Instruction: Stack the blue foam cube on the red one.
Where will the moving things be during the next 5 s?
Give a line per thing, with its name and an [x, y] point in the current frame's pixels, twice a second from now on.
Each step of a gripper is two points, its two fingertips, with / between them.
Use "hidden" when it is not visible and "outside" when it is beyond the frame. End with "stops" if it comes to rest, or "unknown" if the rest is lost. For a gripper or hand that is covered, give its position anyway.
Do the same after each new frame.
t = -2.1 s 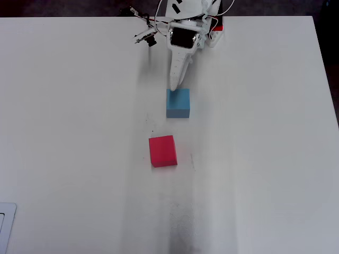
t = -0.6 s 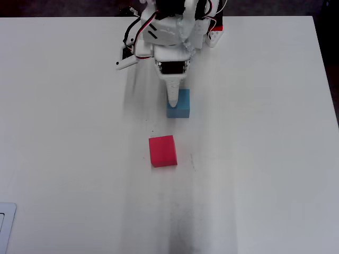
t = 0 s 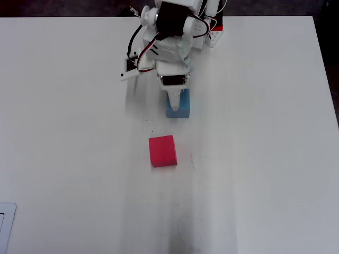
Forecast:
blue foam cube: [178, 103] [178, 105] [175, 104] [158, 113] [151, 131] [158, 140] stops
white robot gripper: [175, 111]/[177, 89] [173, 114]/[176, 95] [168, 112]/[173, 95] [149, 119]/[155, 101] [141, 138]/[149, 120] [147, 150]/[155, 130] [146, 141]/[153, 124] [142, 128]/[148, 114] [138, 114]/[144, 104] [149, 108]/[152, 104] [172, 97]/[174, 94]

